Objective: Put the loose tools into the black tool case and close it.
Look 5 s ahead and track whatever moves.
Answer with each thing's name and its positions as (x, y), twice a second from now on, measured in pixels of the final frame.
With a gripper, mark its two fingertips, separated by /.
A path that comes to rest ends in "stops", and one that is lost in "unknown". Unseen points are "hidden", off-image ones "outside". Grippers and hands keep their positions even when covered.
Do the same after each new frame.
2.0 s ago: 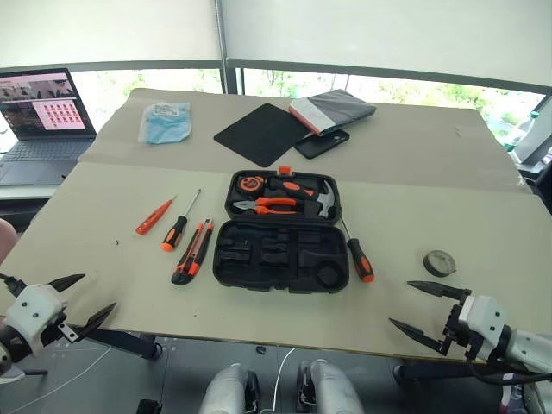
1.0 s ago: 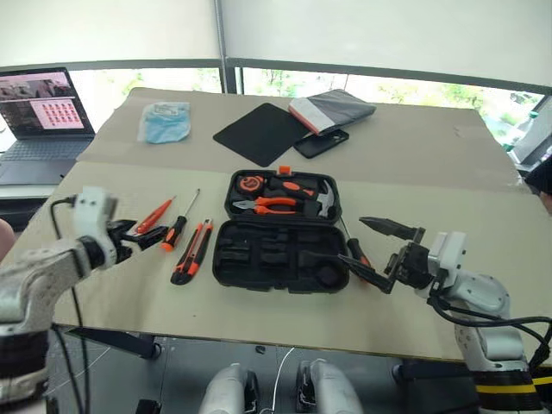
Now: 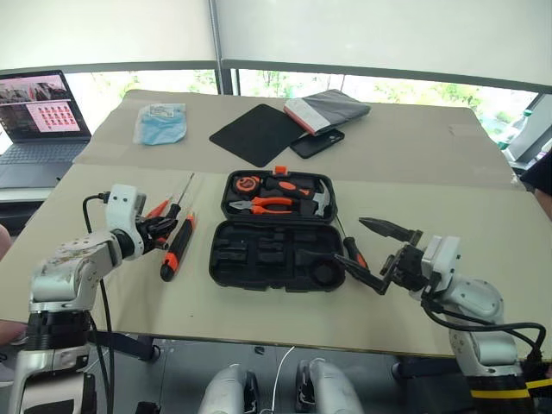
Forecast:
small black and orange screwdriver: (172, 212) (193, 214) (174, 177) (273, 224) (274, 230) (275, 231) stops
black and orange screwdriver: (358, 253) (358, 253) (358, 253) (358, 253) (358, 253) (359, 253) (360, 253) (361, 253) (361, 253) (361, 253) (375, 240)
orange and black utility knife: (179, 248) (191, 250) (196, 250) (196, 250) (198, 250) stops
left gripper: (168, 218)/(178, 222) (187, 221)/(196, 225) (166, 184)/(178, 192) (250, 219)/(255, 227) (259, 226)/(262, 234) (260, 219)/(266, 230) (263, 211)/(271, 226) (266, 203)/(277, 222) (244, 212)/(254, 246) (240, 225)/(247, 267) (249, 227)/(254, 274)
right gripper: (358, 219)/(334, 254) (355, 218)/(332, 254) (365, 221)/(342, 256) (387, 207)/(363, 247) (376, 210)/(350, 248) (383, 221)/(356, 256) (393, 235)/(365, 265) (404, 248)/(373, 274) (403, 261)/(374, 280) (383, 254)/(358, 268) (391, 247)/(372, 258)

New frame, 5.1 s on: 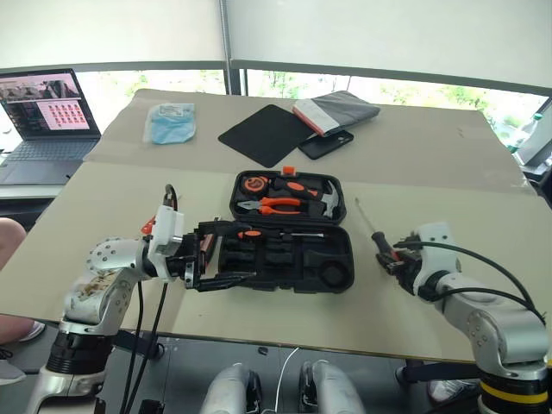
black and orange screwdriver: (379, 237) (298, 229) (298, 238) (295, 242) (293, 245) (294, 246) stops
orange voltage tester pen: (156, 216) (156, 216) (156, 216) (156, 216) (156, 216) (156, 216) (156, 216) (155, 216) (152, 215) (188, 226) (249, 245)
left gripper: (252, 227)/(256, 274) (202, 231)/(216, 267) (199, 233)/(216, 267) (199, 230)/(216, 264) (200, 229)/(218, 264) (179, 240)/(201, 271) (71, 278)/(109, 287) (97, 220)/(130, 230) (140, 212)/(156, 220) (185, 223)/(191, 229) (242, 241)/(246, 250)
right gripper: (394, 246)/(376, 256) (317, 226)/(316, 244) (316, 231)/(314, 247) (304, 226)/(302, 239) (289, 225)/(287, 235) (292, 234)/(285, 245) (339, 222)/(320, 254) (352, 215)/(331, 254) (335, 210)/(317, 251) (339, 221)/(322, 261) (350, 237)/(335, 277)

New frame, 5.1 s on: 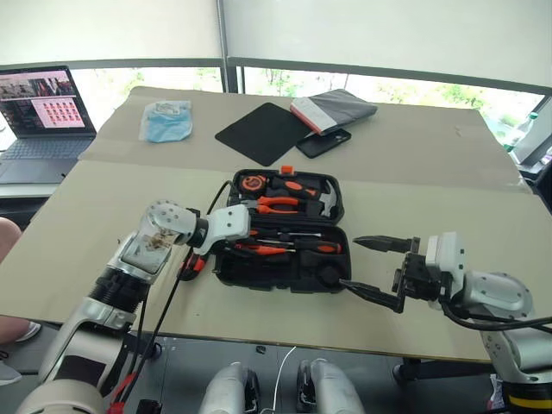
left gripper: (254, 244)/(257, 254) (254, 243)/(258, 255) (257, 240)/(263, 252) (264, 237)/(267, 242) (261, 246)/(264, 250) (227, 245)/(234, 253) (156, 240)/(174, 259) (174, 243)/(193, 260) (247, 240)/(251, 244) (260, 244)/(264, 248) (238, 247)/(245, 254)
right gripper: (353, 240)/(338, 280) (350, 243)/(335, 282) (348, 243)/(332, 283) (345, 243)/(329, 281) (344, 240)/(329, 279) (348, 239)/(333, 278) (352, 239)/(336, 276) (350, 237)/(334, 274) stops

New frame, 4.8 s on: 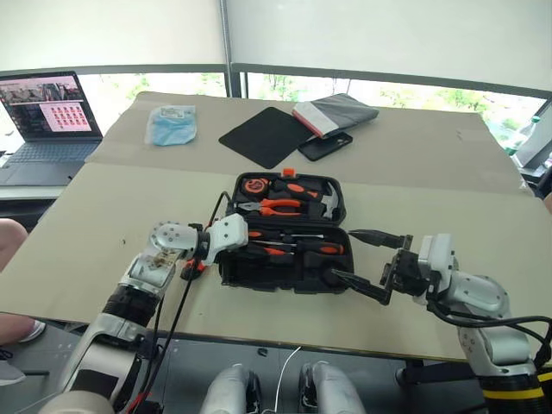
orange and black utility knife: (200, 250) (197, 251) (200, 250) (203, 249) (204, 246) (199, 241) (238, 251) (261, 261) (267, 270) (270, 276) (271, 276)
left gripper: (264, 249)/(268, 254) (200, 244)/(211, 255) (102, 254)/(129, 271) (138, 240)/(169, 254) (195, 253)/(215, 256) (193, 238)/(210, 247) (233, 240)/(241, 263) (256, 251)/(259, 272) (263, 261)/(262, 278) (273, 231)/(279, 239) (270, 261)/(274, 266)
right gripper: (348, 232)/(330, 270) (350, 234)/(334, 272) (357, 236)/(340, 274) (353, 228)/(336, 267) (350, 223)/(331, 260) (348, 224)/(328, 261) (363, 236)/(345, 274) (367, 243)/(350, 284) (368, 242)/(351, 285) (363, 238)/(347, 277) (362, 241)/(345, 279)

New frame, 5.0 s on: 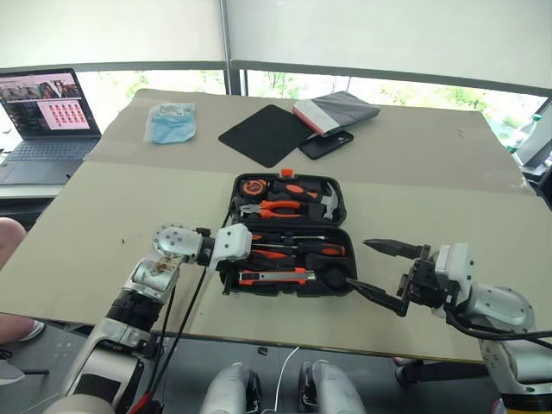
roll of black tape: (444, 264) hidden hidden (448, 268) (435, 263) (402, 251) (357, 245) (351, 261) (345, 276) (341, 280) (335, 284)
left gripper: (270, 261)/(274, 266) (279, 263)/(283, 268) (272, 252)/(275, 273) (263, 236)/(265, 277) (261, 234)/(262, 281) (259, 236)/(259, 283) (248, 241)/(252, 286) (234, 241)/(241, 282) (219, 241)/(231, 278) (206, 214)/(215, 220) (226, 224)/(230, 227)
right gripper: (362, 241)/(345, 279) (363, 242)/(345, 279) (404, 247)/(382, 280) (449, 251)/(423, 281) (444, 254)/(425, 276) (406, 249)/(398, 262) (356, 250)/(353, 260) (348, 260)/(348, 280) (341, 271)/(343, 300) (371, 221)/(364, 229) (348, 242)/(348, 249)

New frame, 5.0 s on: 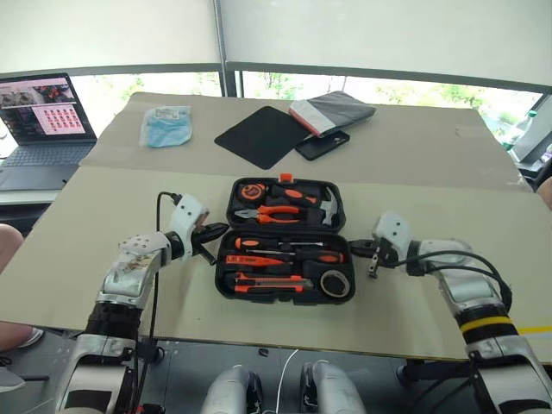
black tool case: (285, 241) (279, 254) (282, 254) (281, 254) (283, 237) (285, 239) (286, 268) (286, 269) (279, 256) (272, 241) (272, 239)
small black and orange screwdriver: (275, 243) (271, 255) (273, 255) (272, 254) (273, 245) (273, 237) hidden hidden hidden hidden hidden
black and orange screwdriver: (300, 254) (296, 269) (298, 269) (298, 269) (298, 257) (298, 248) hidden hidden hidden hidden hidden
orange voltage tester pen: (258, 261) (250, 273) (252, 272) (251, 272) (254, 262) (257, 256) hidden hidden hidden hidden hidden
orange and black utility knife: (268, 283) (260, 297) (263, 297) (262, 297) (266, 286) (268, 282) (268, 285) hidden hidden hidden hidden
roll of black tape: (335, 284) (329, 304) (331, 304) (330, 304) (332, 289) (335, 280) (336, 282) hidden hidden hidden hidden
left gripper: (226, 224)/(230, 227) (215, 237)/(219, 240) (234, 211)/(235, 216) (239, 211)/(239, 215) (233, 204)/(234, 208) (215, 213)/(220, 222) (190, 234)/(201, 252) (182, 230)/(196, 247) (204, 234)/(209, 245) (221, 239)/(223, 245) (253, 231)/(256, 236)
right gripper: (348, 242)/(348, 249) (348, 263)/(348, 270) (341, 231)/(340, 238) (341, 224)/(340, 230) (343, 212)/(343, 217) (347, 215)/(349, 225) (367, 254)/(367, 267) (372, 272)/(367, 282) (337, 267)/(333, 273) (322, 248)/(321, 252) (320, 255)/(318, 258)

